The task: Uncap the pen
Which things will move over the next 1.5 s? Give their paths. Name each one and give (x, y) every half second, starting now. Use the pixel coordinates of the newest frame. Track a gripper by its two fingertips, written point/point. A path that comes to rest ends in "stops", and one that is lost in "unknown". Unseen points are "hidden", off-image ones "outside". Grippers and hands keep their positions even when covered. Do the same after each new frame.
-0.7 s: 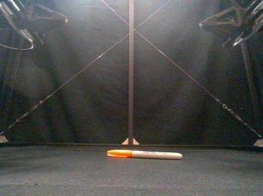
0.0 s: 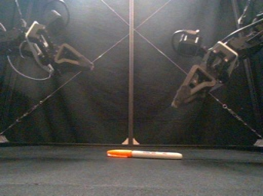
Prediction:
marker pen with orange cap: (144, 155) (144, 155) (139, 139) (131, 123)
robot's left gripper: (86, 70)/(85, 67) (89, 96)/(87, 90) (94, 95)/(90, 89) (104, 107)/(101, 101)
robot's right gripper: (175, 104)/(169, 112) (160, 136)/(154, 137) (152, 119)/(149, 120) (144, 112)/(142, 113)

